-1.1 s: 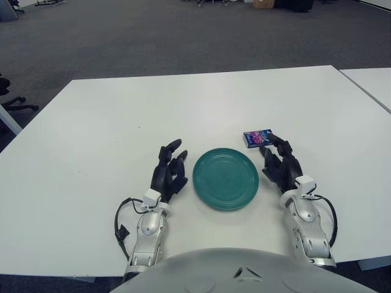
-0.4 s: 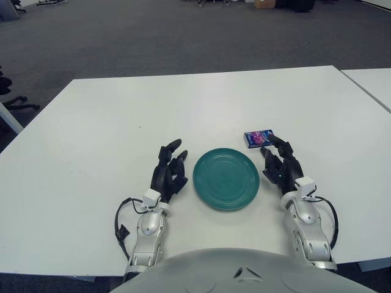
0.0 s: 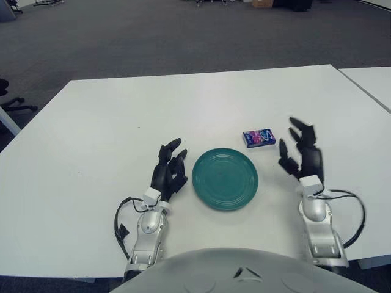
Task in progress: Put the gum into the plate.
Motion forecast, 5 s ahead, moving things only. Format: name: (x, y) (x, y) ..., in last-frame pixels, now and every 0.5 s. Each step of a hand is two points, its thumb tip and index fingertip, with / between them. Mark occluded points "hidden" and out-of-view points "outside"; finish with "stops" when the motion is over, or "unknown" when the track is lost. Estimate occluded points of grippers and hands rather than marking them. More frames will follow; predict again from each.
blue and pink gum pack: (259, 138) (259, 138) (259, 138) (259, 138) (259, 138) (259, 138) (260, 137) (260, 137) (259, 137) (258, 136) (258, 126)
right robot hand: (281, 139)/(290, 118) (280, 114)/(294, 85) (251, 119)/(258, 92) (249, 132)/(249, 104) (251, 141)/(248, 114) (254, 145)/(251, 121) (259, 149)/(255, 125) (261, 148)/(256, 126) (261, 146)/(257, 126) (261, 145)/(256, 125) (261, 135)/(257, 116)

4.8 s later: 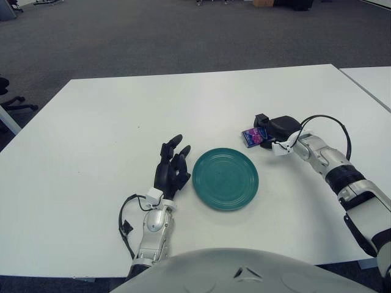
blue and pink gum pack: (257, 136) (260, 111) (241, 114) (224, 127) (220, 148) (224, 157) (220, 161) (217, 168) (218, 171) stops
right robot hand: (260, 145)/(255, 125) (262, 121)/(260, 101) (244, 125)/(240, 102) (230, 136)/(222, 113) (229, 154)/(215, 134) (233, 161)/(217, 143) (232, 162)/(210, 138) (228, 162)/(202, 131) (227, 161)/(200, 128) (238, 120)/(227, 83) (271, 96)/(271, 66)

